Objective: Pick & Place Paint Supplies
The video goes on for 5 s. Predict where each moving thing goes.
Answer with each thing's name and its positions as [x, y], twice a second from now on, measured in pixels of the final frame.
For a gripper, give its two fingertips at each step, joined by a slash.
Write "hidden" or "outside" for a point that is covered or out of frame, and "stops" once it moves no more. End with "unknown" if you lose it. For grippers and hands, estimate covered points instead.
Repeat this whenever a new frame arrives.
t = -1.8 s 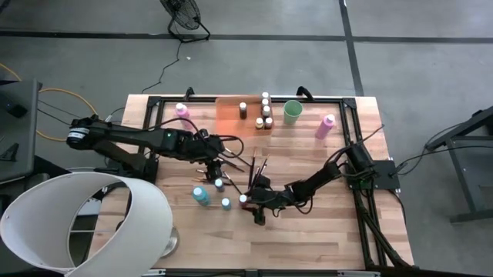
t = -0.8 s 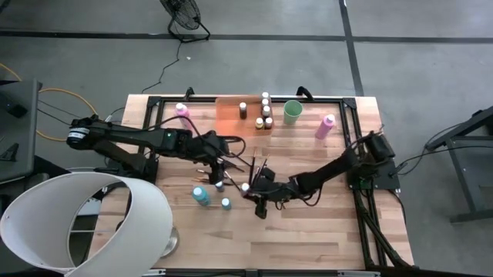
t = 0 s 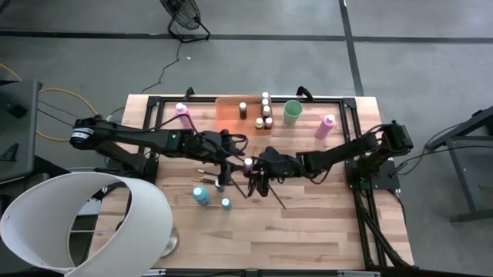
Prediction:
small dark red paint bottle with white cap: [248, 166] [247, 166] [247, 166] [247, 145] [247, 124] [251, 114] [257, 114] [258, 116] [258, 115] stops
robot's left gripper: [245, 156]/[246, 168] [249, 156]/[252, 167] [250, 159]/[251, 165] [250, 146]/[252, 151] [250, 112]/[253, 116] [251, 104]/[255, 108] [258, 107]/[261, 111] [259, 109]/[262, 113] [259, 110]/[262, 114] [258, 111]/[261, 115] [255, 108]/[258, 112]
robot's right gripper: [246, 175]/[247, 170] [245, 176]/[247, 171] [246, 177]/[247, 171] [248, 175]/[251, 167] [265, 166]/[269, 157] [267, 161]/[272, 152] stops

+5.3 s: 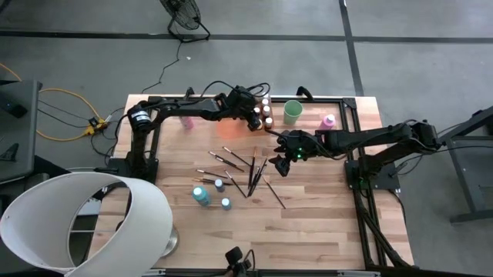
robot's left gripper: [257, 109]/[260, 113] [258, 112]/[261, 116] [257, 113]/[260, 118] [257, 108]/[262, 117] [252, 107]/[257, 117] [250, 111]/[254, 119] [247, 117]/[251, 125] [243, 133]/[246, 141] [210, 115]/[218, 119] [190, 104]/[199, 105] [182, 105]/[191, 104]
robot's right gripper: [269, 160]/[274, 151] [269, 160]/[274, 151] [269, 160]/[274, 151] [269, 160]/[274, 151] [269, 161]/[274, 152] [278, 162]/[283, 153] [285, 160]/[291, 151] [289, 164]/[294, 154] stops

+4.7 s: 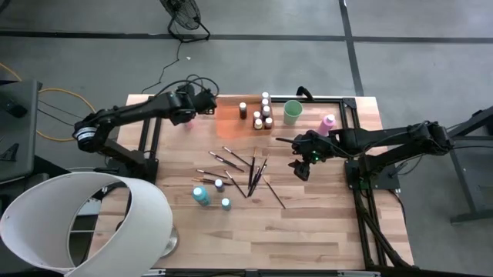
large pink paint bottle: [184, 116] [184, 116] [184, 116] [185, 116] [185, 116] [186, 115] [197, 109] [214, 97] [224, 95] [226, 98] [224, 101]
robot's left gripper: [187, 103]/[197, 103] [178, 104]/[189, 103] [171, 104]/[186, 102] [170, 110]/[185, 107] [177, 108]/[187, 106] [179, 108]/[184, 107] [191, 100]/[196, 100] [205, 86]/[210, 86] [217, 85]/[222, 86] [219, 86]/[224, 87] [221, 88]/[225, 89]

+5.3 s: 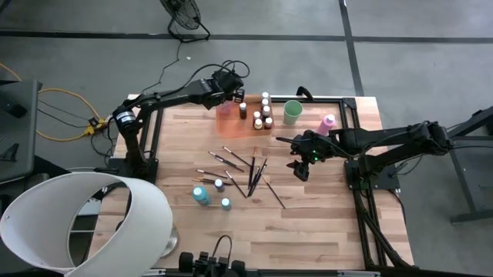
robot's left gripper: [222, 88]/[226, 89] [223, 88]/[224, 88] [221, 91]/[222, 91] [217, 95]/[223, 96] [214, 97]/[224, 101] [210, 98]/[220, 102] [211, 100]/[221, 105] [209, 106]/[220, 112] [207, 115]/[216, 123] [213, 123]/[222, 131] [200, 131]/[206, 139]

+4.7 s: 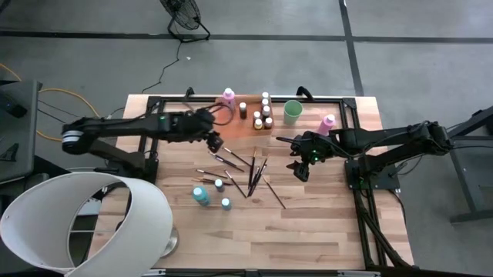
large teal paint bottle: [201, 196] [201, 196] [201, 196] [201, 196] [201, 196] [208, 199] [212, 199] [215, 198] [216, 196] [217, 194] [218, 191]
robot's left gripper: [211, 125]/[219, 133] [194, 143]/[199, 151] [191, 167]/[190, 177] [191, 183]/[188, 193] [198, 186]/[195, 198] [207, 192]/[202, 208] [214, 194]/[210, 208] [216, 189]/[212, 208] [221, 189]/[216, 208] [220, 190]/[217, 204] [219, 193]/[218, 201]

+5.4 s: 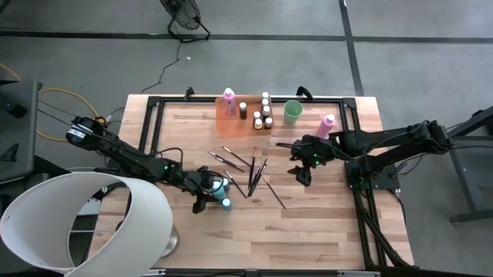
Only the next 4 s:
large teal paint bottle: [218, 190] [222, 187] [226, 183] stops
robot's left gripper: [219, 192]/[218, 201] [224, 189]/[223, 198] [227, 183]/[227, 192] stops
robot's right gripper: [288, 171]/[290, 161] [269, 173]/[270, 161] [247, 181]/[247, 168] [230, 183]/[230, 169] [228, 184]/[228, 171] [224, 183]/[225, 170] [224, 182]/[224, 171] stops

